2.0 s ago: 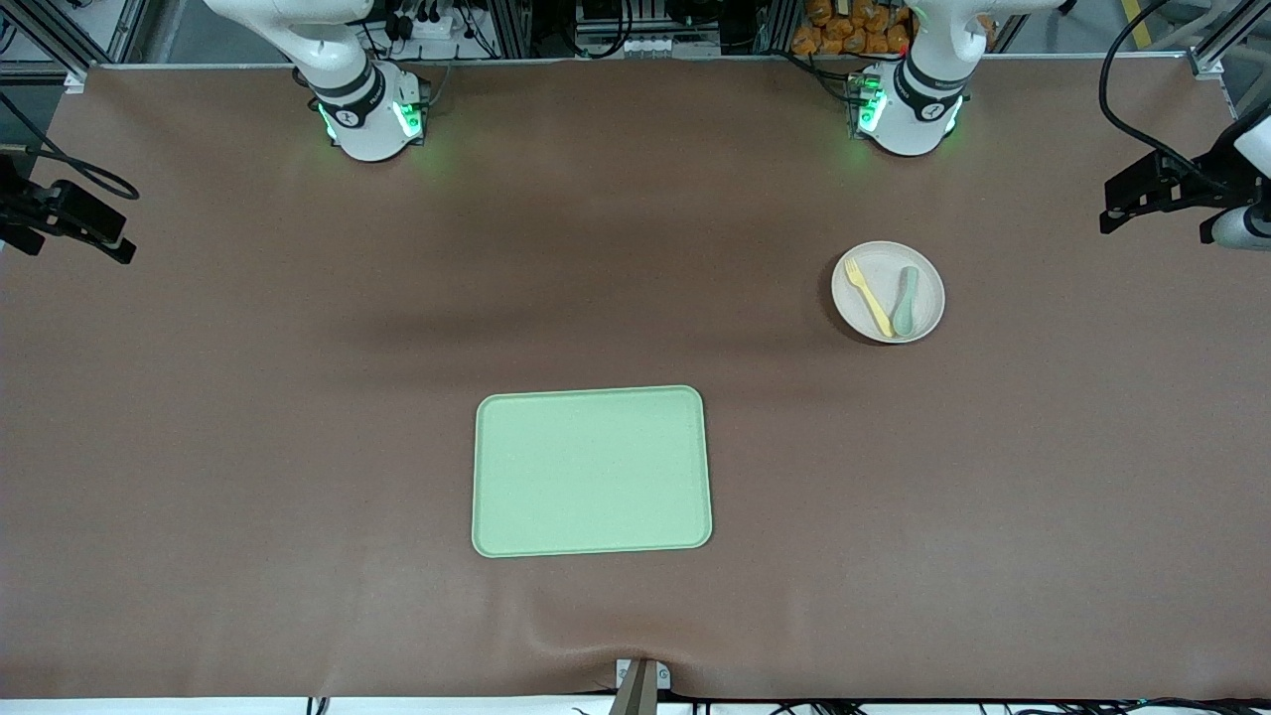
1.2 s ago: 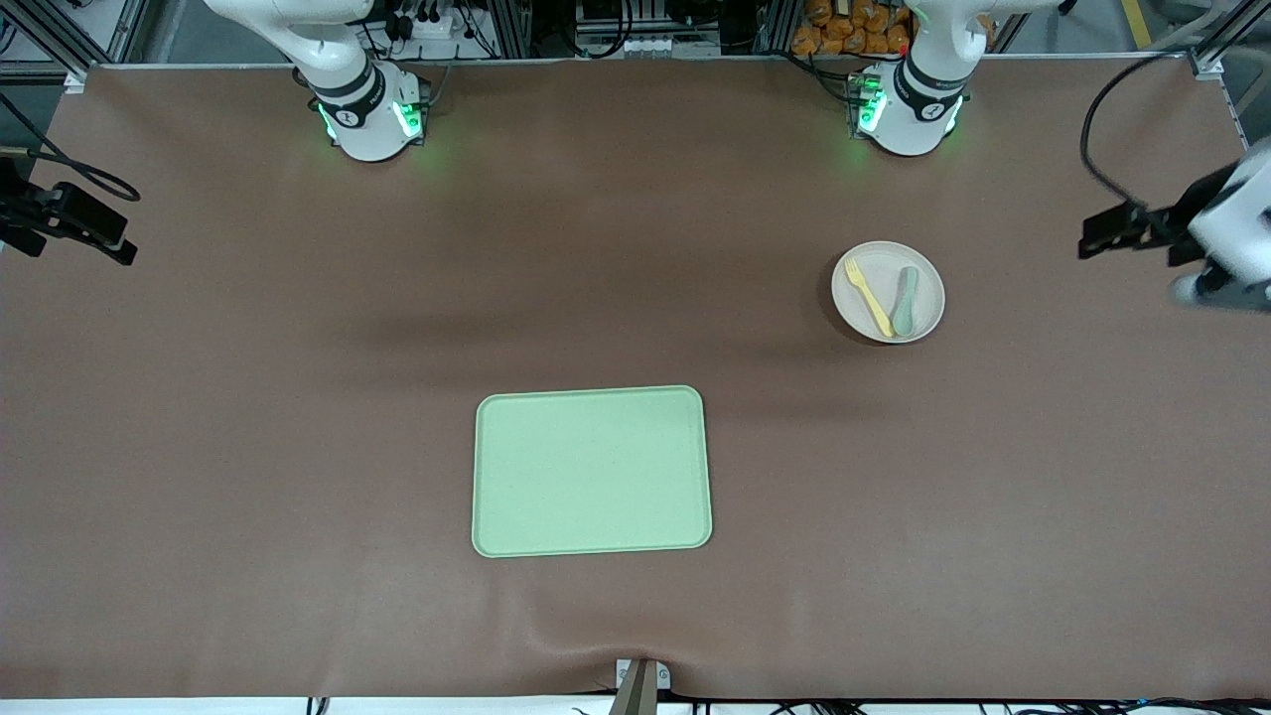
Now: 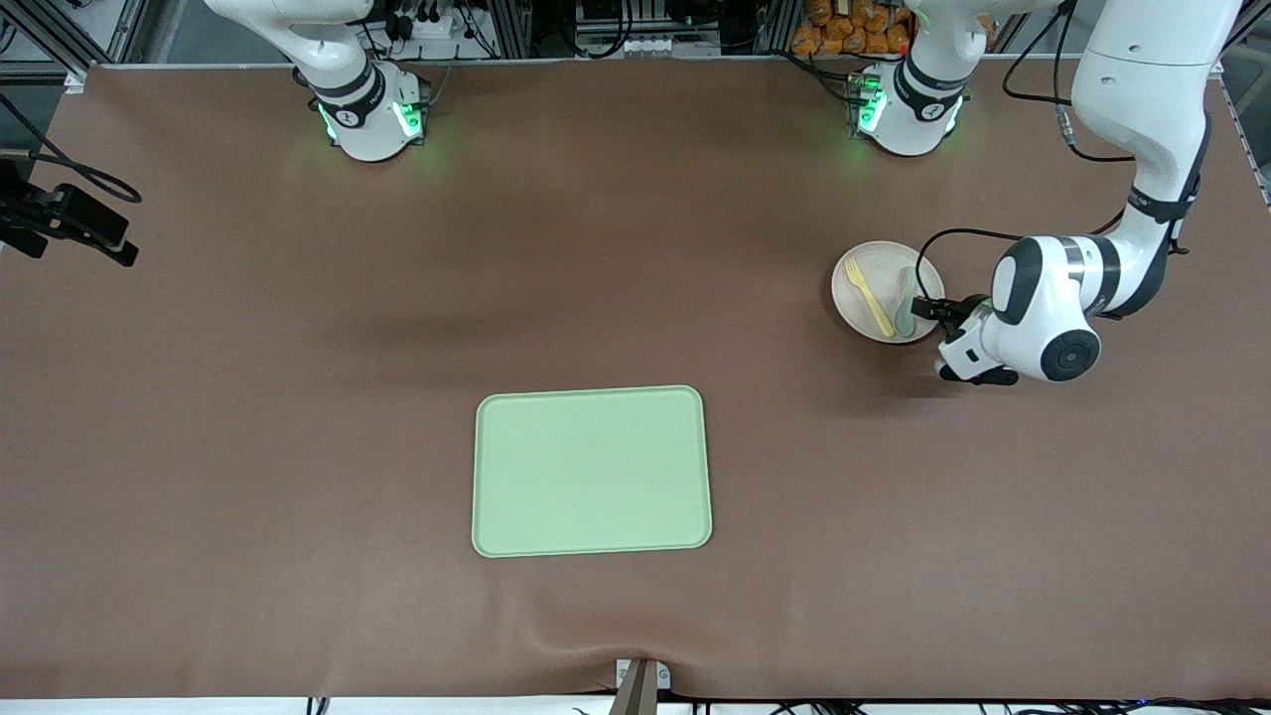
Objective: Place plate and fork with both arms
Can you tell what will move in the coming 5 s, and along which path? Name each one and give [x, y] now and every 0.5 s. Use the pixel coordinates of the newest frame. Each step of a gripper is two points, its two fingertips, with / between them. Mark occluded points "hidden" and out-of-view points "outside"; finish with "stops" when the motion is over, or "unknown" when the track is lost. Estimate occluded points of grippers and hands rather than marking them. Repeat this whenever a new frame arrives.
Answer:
round beige plate: [888, 292] [888, 292] [888, 292] [891, 302] [890, 350] [828, 408] [745, 449] [670, 477] [647, 464] [625, 454] [616, 463]
yellow fork: [868, 298] [868, 298] [868, 298] [873, 308] [872, 360] [813, 423] [733, 460] [660, 483] [636, 469] [613, 458] [608, 473]
grey-green spoon: [906, 302] [906, 302] [906, 302] [912, 310] [915, 353] [855, 408] [773, 449] [698, 477] [672, 464] [648, 452] [637, 448]
robot's left gripper: [919, 301]/[968, 306] [916, 296]/[964, 300] [921, 300]/[953, 303] [937, 304]/[943, 305] [948, 338]/[951, 338] [887, 393]/[890, 392] [793, 440]/[796, 440] [718, 461]/[721, 461] [683, 445]/[686, 445] [675, 438]/[678, 438] [653, 445]/[692, 445]
robot's right gripper: [48, 251]/[132, 259] [48, 251]/[132, 259] [48, 251]/[132, 259] [48, 251]/[132, 259] [48, 252]/[132, 259] [49, 252]/[133, 259] [48, 252]/[132, 260] [47, 252]/[131, 260] [45, 252]/[129, 260] [50, 257]/[133, 265] [93, 294]/[170, 301]

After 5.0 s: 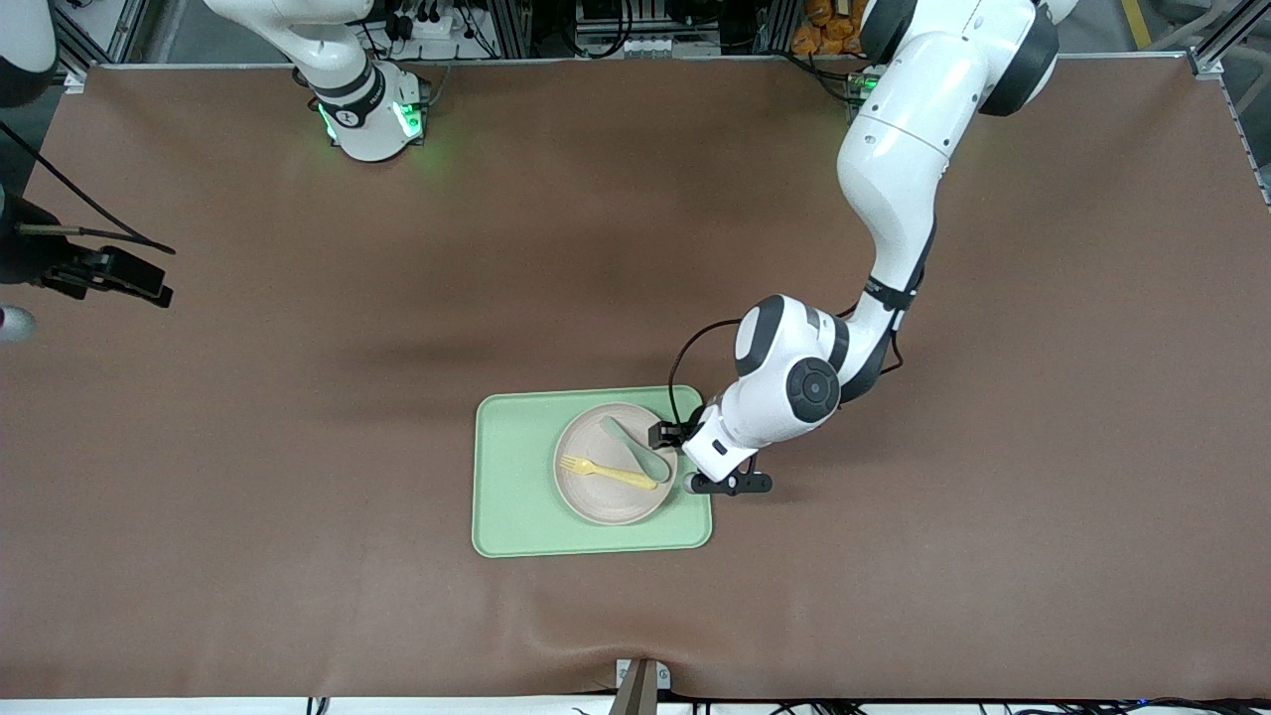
robot's left gripper: [654, 443]/[690, 444] [688, 474]/[740, 469] [872, 468]/[930, 455] [1059, 366]/[1132, 355] [1111, 255]/[1199, 257] [1050, 241]/[1141, 251] [1054, 228]/[1144, 241] [1048, 235]/[1137, 243] [1041, 238]/[1128, 243] [1018, 263]/[1101, 268] [1016, 266]/[1099, 271]
robot's right gripper: [90, 292]/[168, 299] [160, 332]/[234, 333] [266, 385]/[336, 377] [383, 452]/[447, 435] [429, 465]/[491, 442] [452, 459]/[515, 443] [487, 451]/[545, 463] [478, 460]/[526, 491] [504, 466]/[539, 510] [544, 462]/[571, 510] [568, 460]/[588, 511]

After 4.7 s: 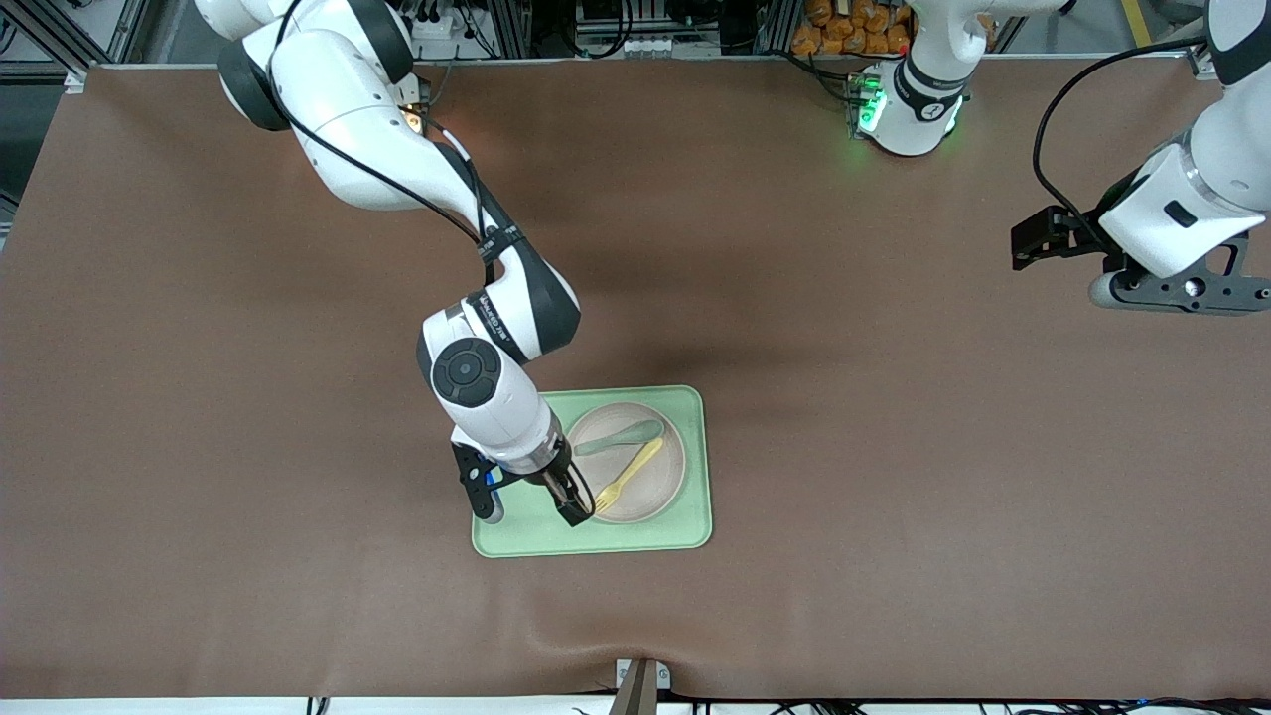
robot's left gripper: [1018, 263]/[1101, 269] [1010, 273]/[1092, 278] [1005, 282]/[1084, 283] [1005, 283]/[1084, 283] [1002, 285]/[1081, 285] [997, 286]/[1076, 285] [994, 289]/[1072, 289] [988, 293]/[1065, 293] [976, 296]/[1052, 297] stops
robot's right gripper: [558, 462]/[581, 512] [571, 464]/[590, 516] [577, 469]/[596, 519] [585, 469]/[604, 518] [547, 487]/[595, 514] [564, 502]/[622, 495] [573, 524]/[625, 492] [592, 524]/[630, 486] [591, 511]/[611, 467] [610, 483]/[620, 440] [607, 484]/[622, 441]

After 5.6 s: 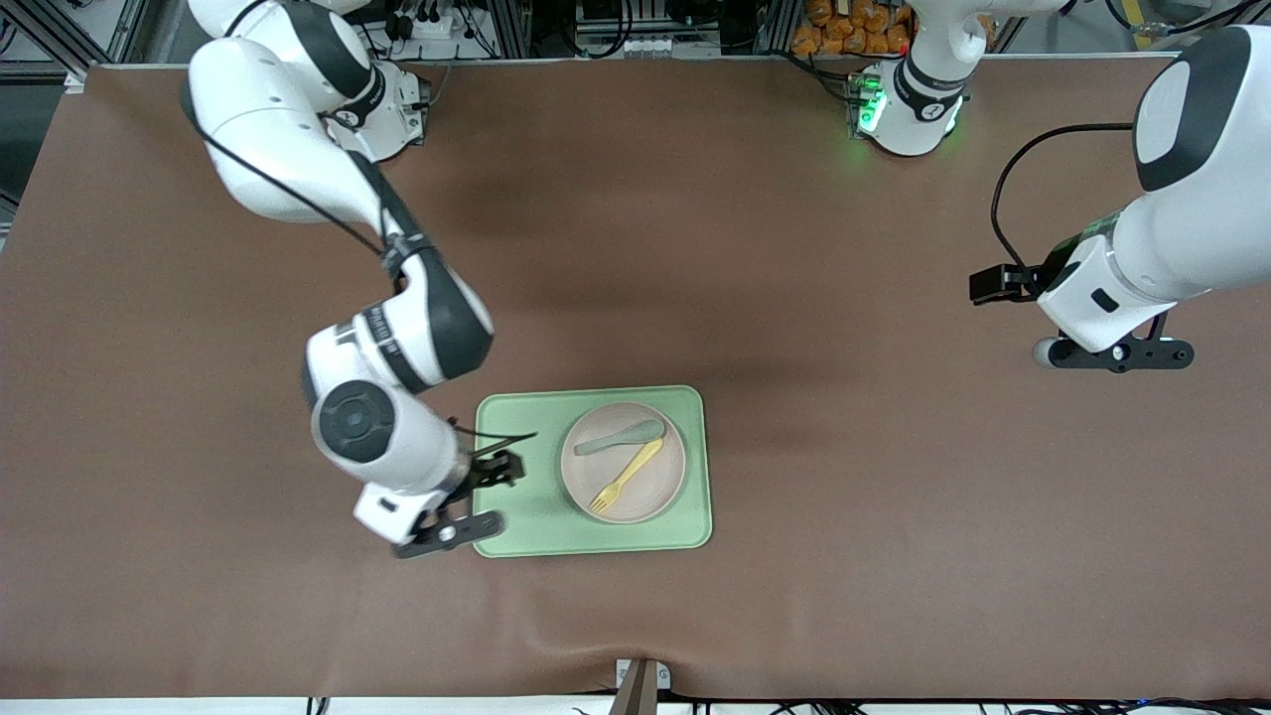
robot's left gripper: [978, 298]/[1054, 298] [975, 298]/[1050, 299] [958, 321]/[1031, 323] [921, 331]/[992, 336] [907, 335]/[977, 341] [906, 344]/[976, 350] stops
robot's right gripper: [445, 498]/[506, 482] [398, 503]/[456, 513] [444, 500]/[497, 518] [495, 491]/[545, 503] [557, 473]/[601, 496] [585, 473]/[610, 506] [601, 474]/[622, 504] [609, 473]/[629, 501] [616, 478]/[628, 496] stops

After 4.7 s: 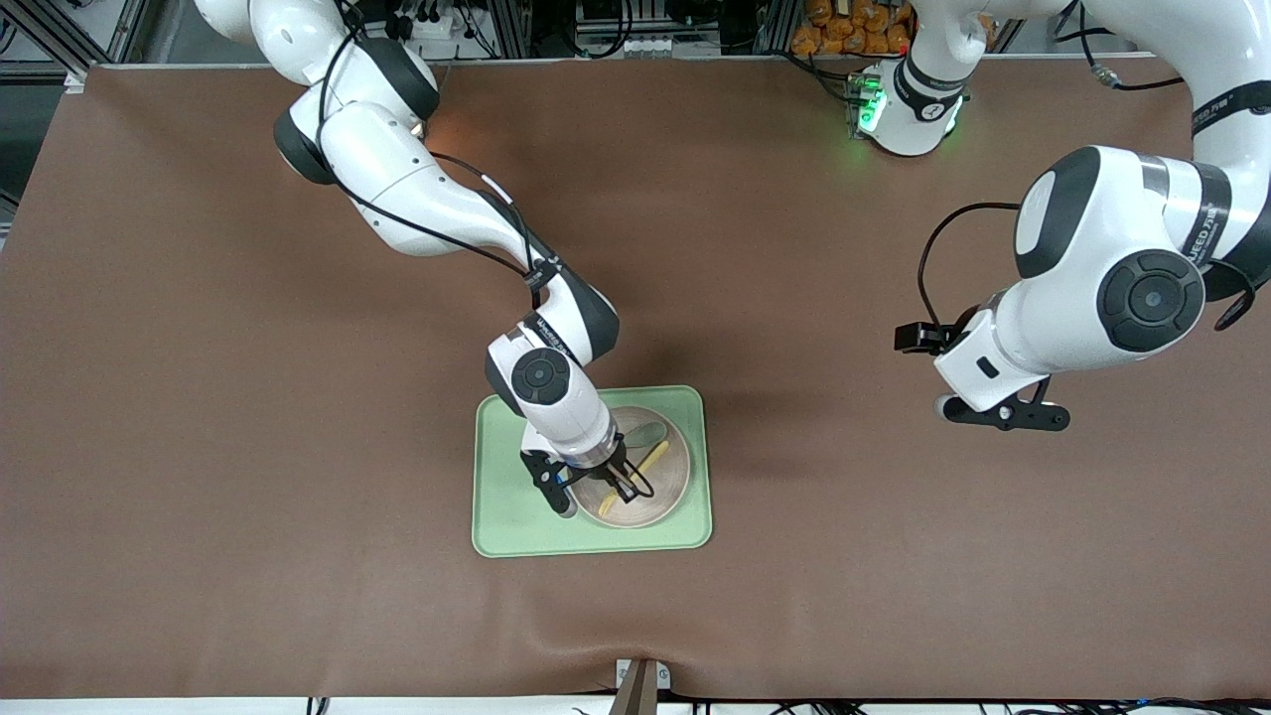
yellow fork: [633, 479] [628, 475] [596, 470] [558, 465] [524, 462] [507, 472] [518, 489] stops
robot's left gripper: [908, 346]/[977, 352] [907, 346]/[977, 352] [908, 347]/[978, 352] [908, 347]/[978, 353] [909, 347]/[979, 353] [955, 353]/[1030, 355] [1013, 306]/[1098, 306] [1073, 249]/[1165, 258] [1101, 227]/[1195, 242] [1092, 225]/[1183, 240] [1085, 226]/[1174, 238]
robot's right gripper: [624, 486]/[626, 489] [618, 483]/[620, 487] [608, 484]/[611, 488] [555, 489]/[558, 493] [515, 473]/[520, 475] [502, 485]/[507, 486] [493, 489]/[523, 495] [455, 490]/[509, 503] [353, 462]/[412, 481] [232, 427]/[304, 445] [65, 389]/[142, 407]

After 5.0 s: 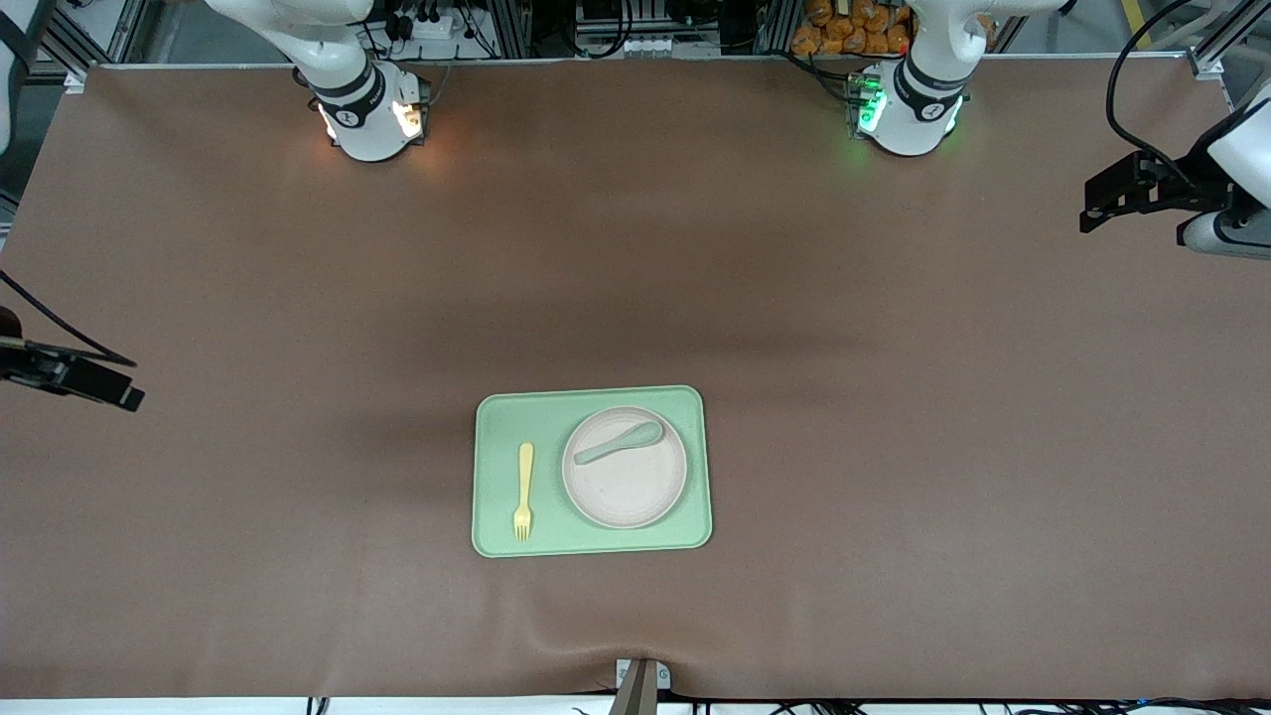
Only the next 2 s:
robot's right gripper: [60, 383]/[137, 401] [42, 327]/[119, 341] [47, 307]/[123, 319] [45, 284]/[128, 295] [47, 281]/[130, 294]

